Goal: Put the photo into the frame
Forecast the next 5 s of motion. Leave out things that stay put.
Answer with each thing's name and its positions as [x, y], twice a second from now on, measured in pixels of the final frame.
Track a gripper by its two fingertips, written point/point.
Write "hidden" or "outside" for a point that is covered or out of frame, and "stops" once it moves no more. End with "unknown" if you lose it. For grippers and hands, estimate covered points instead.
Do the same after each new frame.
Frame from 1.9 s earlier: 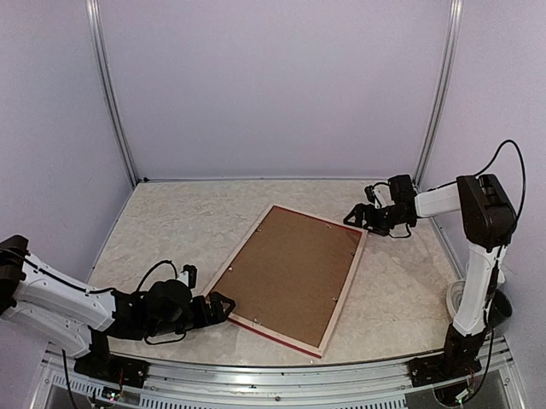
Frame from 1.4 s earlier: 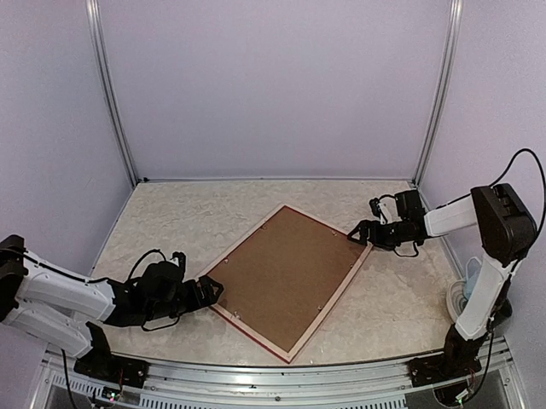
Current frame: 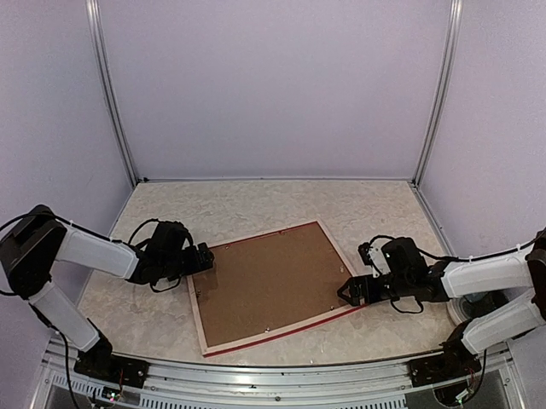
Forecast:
robot's left gripper: [186, 267]/[214, 257] [190, 248]/[217, 237] [188, 246]/[214, 234] [181, 268]/[210, 261] [181, 273]/[211, 270] [184, 275]/[212, 274] stops
robot's right gripper: [337, 294]/[362, 290] [325, 299]/[351, 293] [332, 291]/[359, 285] [338, 279]/[365, 274] [336, 278]/[358, 273] [337, 278]/[354, 274] [336, 278]/[349, 274] [335, 277]/[348, 273] [339, 281]/[350, 276] [339, 278]/[346, 275] [335, 277]/[352, 270]

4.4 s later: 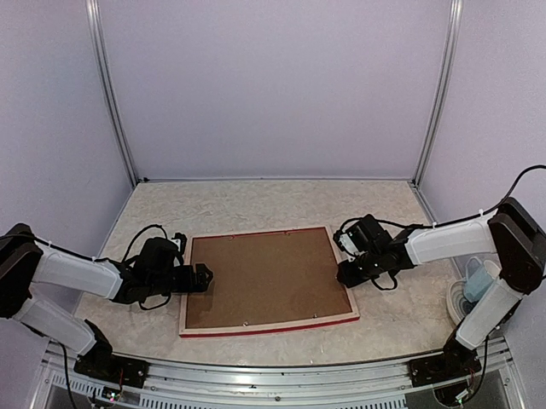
robot's left gripper: [183, 275]/[211, 275] [183, 275]/[211, 275] [183, 275]/[211, 275] [180, 277]/[209, 275] [167, 268]/[193, 261] [164, 281]/[188, 275] [166, 282]/[190, 277] [171, 282]/[192, 279] [172, 282]/[191, 279] [175, 281]/[191, 279] [182, 279]/[191, 277]
robot's right gripper: [339, 278]/[346, 276] [336, 281]/[351, 274] [335, 274]/[352, 265] [334, 281]/[351, 272] [331, 280]/[348, 271] [333, 283]/[350, 274] stops

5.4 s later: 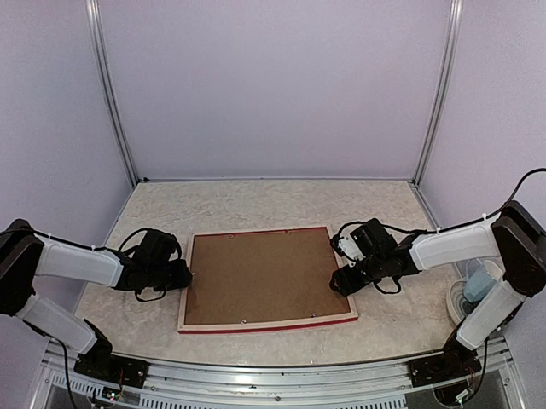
robot's left gripper: [185, 278]/[190, 277] [181, 279]/[191, 276] [173, 265]/[189, 260] [179, 277]/[194, 273] [184, 275]/[191, 273] [177, 270]/[192, 266] [170, 251]/[195, 244] [161, 245]/[190, 235] [152, 244]/[181, 234] [174, 249]/[206, 250] [207, 247]/[241, 263]
robot's right gripper: [331, 286]/[348, 276] [331, 286]/[347, 276] [330, 286]/[347, 276] [329, 286]/[347, 276] [329, 286]/[346, 276] [328, 285]/[347, 274] [334, 281]/[357, 269] [335, 277]/[359, 266] [336, 276]/[360, 265] [337, 275]/[363, 262] [338, 274]/[364, 262]

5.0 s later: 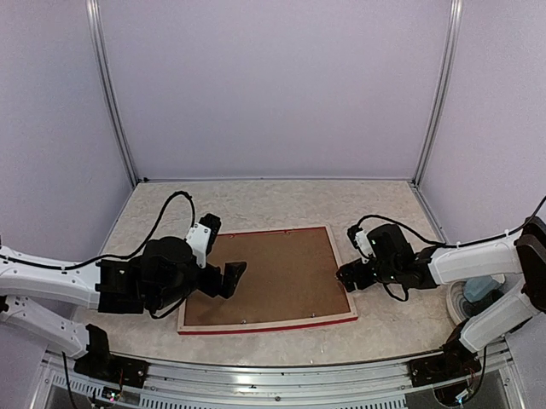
red-edged wooden picture frame: [264, 278] [264, 278] [264, 278] [264, 278] [264, 277] [264, 277] [254, 276] [249, 277] [247, 278] stops
robot's left gripper: [211, 248]/[245, 265] [239, 269]/[266, 298] [258, 295]/[273, 330] [262, 303]/[269, 331] [265, 316]/[268, 332] [268, 323]/[268, 328] [264, 320]/[265, 325] [262, 316]/[264, 321] [263, 314]/[265, 319] [259, 317]/[261, 323] [256, 318]/[258, 323]
robot's right gripper: [338, 274]/[365, 262] [338, 273]/[365, 261] [338, 273]/[365, 261] [338, 273]/[365, 261] [338, 273]/[365, 261] [340, 272]/[368, 260] [341, 264]/[367, 257] [342, 276]/[363, 275] [338, 283]/[352, 289] [335, 283]/[341, 292] [335, 284]/[336, 288]

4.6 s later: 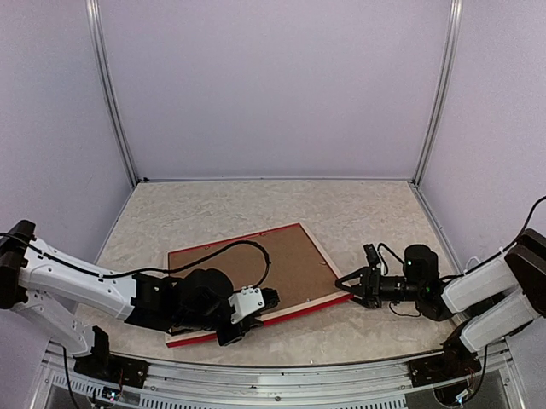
red-edged wooden picture frame: [246, 279] [242, 276] [243, 274] [244, 273] [244, 273] [237, 276] [231, 273] [226, 261] [226, 258] [236, 278] [241, 288]
robot's left gripper: [259, 317]/[261, 323] [255, 317]/[258, 324] [263, 308]/[277, 344] [260, 311]/[272, 337] [261, 318]/[266, 328] [262, 317]/[266, 325] [262, 303]/[266, 311] [264, 269]/[270, 279] [244, 226]/[253, 233] [202, 165]/[207, 166] [209, 207]/[221, 210]
robot's right gripper: [336, 283]/[341, 292] [335, 283]/[336, 288] [335, 286]/[335, 289] [338, 283]/[339, 286] [339, 282]/[340, 286] [341, 276]/[343, 287] [347, 272]/[358, 284] [366, 254]/[382, 260] [367, 256]/[385, 262] [365, 258]/[383, 264] [359, 267]/[380, 272]

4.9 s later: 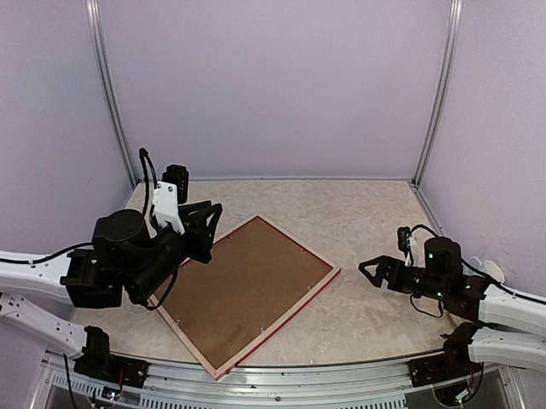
red-edged wooden picture frame: [241, 288] [241, 288] [241, 288] [241, 288] [240, 284] [246, 278] [250, 274] stops
robot's left gripper: [210, 204]/[220, 207] [201, 227]/[230, 235] [203, 264]/[238, 278] [205, 277]/[239, 289] [205, 280]/[238, 292] [204, 279]/[237, 289] [225, 276]/[261, 296] [272, 305]/[302, 341] [274, 315]/[293, 346] [268, 310]/[281, 335] [263, 310]/[269, 321]
robot's right gripper: [360, 266]/[381, 272] [340, 256]/[362, 255] [323, 255]/[340, 250] [323, 266]/[334, 261] [325, 263]/[328, 261] [329, 262]/[332, 260] [339, 251]/[343, 250] stops

